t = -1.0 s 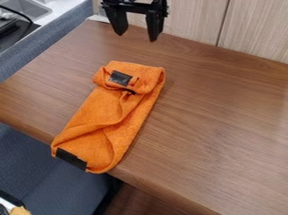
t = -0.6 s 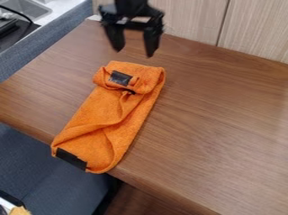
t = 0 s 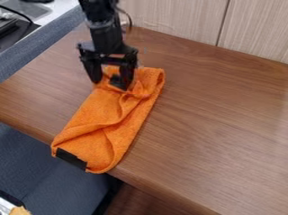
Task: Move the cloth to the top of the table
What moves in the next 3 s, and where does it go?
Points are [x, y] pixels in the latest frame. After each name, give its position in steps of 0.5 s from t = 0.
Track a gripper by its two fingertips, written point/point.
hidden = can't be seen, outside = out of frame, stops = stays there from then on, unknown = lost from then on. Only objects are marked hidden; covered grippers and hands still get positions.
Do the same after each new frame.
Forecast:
orange cloth with black tape: [109, 117] [117, 117] [157, 111] [200, 111] [214, 113] [221, 115] [221, 114]
black robot gripper: [96, 83]/[125, 88] [105, 87]/[134, 93] [144, 81]/[172, 87] [186, 82]/[216, 89] [201, 81]/[232, 89] [205, 72]/[238, 80] [200, 60]/[238, 66]

